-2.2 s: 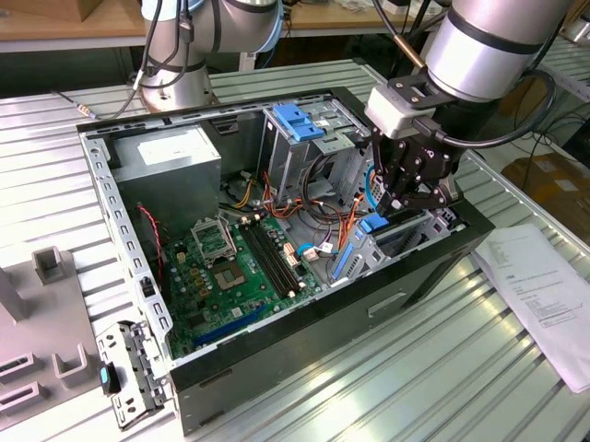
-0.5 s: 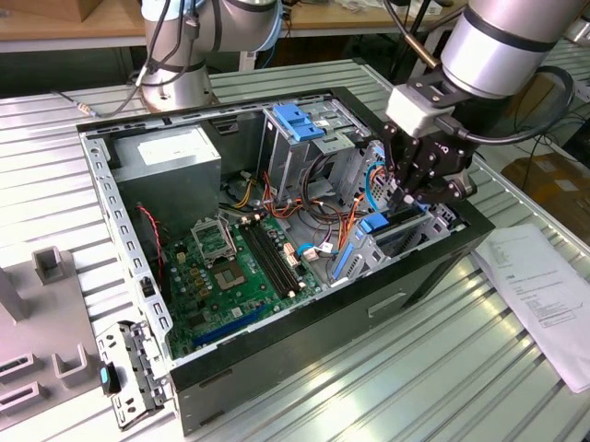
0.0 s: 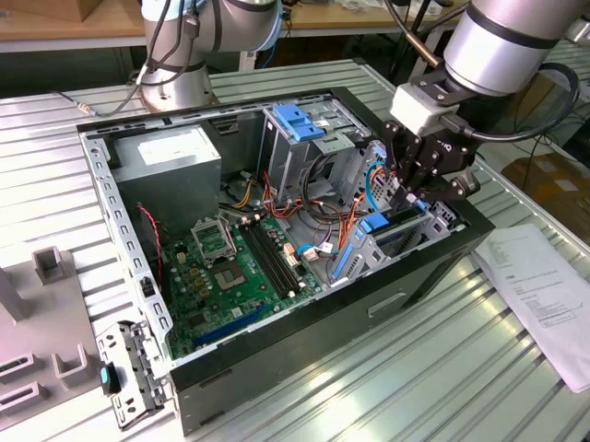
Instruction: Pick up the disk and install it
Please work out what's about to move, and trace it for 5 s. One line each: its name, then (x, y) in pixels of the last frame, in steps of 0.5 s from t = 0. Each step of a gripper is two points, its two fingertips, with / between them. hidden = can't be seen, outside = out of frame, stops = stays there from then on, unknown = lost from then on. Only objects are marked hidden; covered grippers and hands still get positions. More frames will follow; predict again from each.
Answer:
gripper: (401, 201)/(401, 202) (413, 196)/(413, 196) (417, 194)/(418, 194) (418, 193)/(418, 193) (419, 189)/(419, 190) (418, 182)/(418, 182) (417, 177)/(417, 177) (415, 172)/(416, 172) (414, 166)/(414, 167) (411, 161)/(415, 164) (409, 158)/(418, 163)

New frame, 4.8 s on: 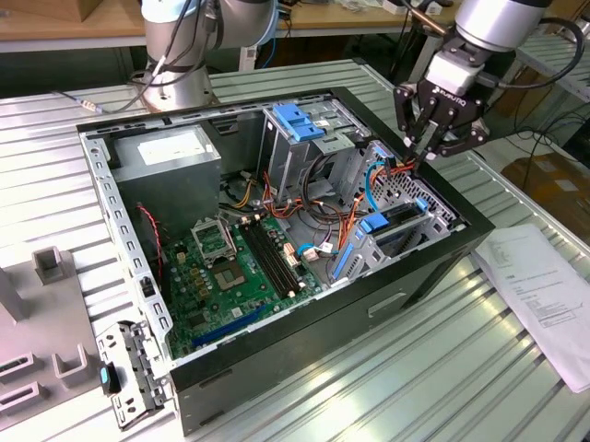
gripper: (410, 159)/(415, 162) (411, 155)/(420, 160) (412, 154)/(421, 159) (414, 157)/(424, 161) stops

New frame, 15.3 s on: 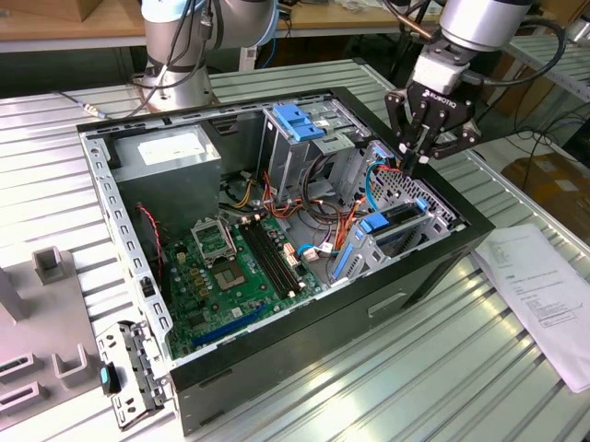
black SATA power connector: (405, 170) (404, 171) (403, 171) (403, 171) (403, 171) (403, 173) (404, 177) (407, 183) (406, 188) (406, 192) (406, 196)
gripper: (406, 165)/(411, 168) (405, 168)/(409, 171) (404, 168)/(409, 171) (405, 166)/(409, 169) (405, 167)/(409, 170) (406, 169)/(410, 173) (407, 171)/(410, 174) (411, 179)/(415, 182) (410, 183)/(414, 187) (409, 189)/(413, 193) (410, 193)/(414, 197)

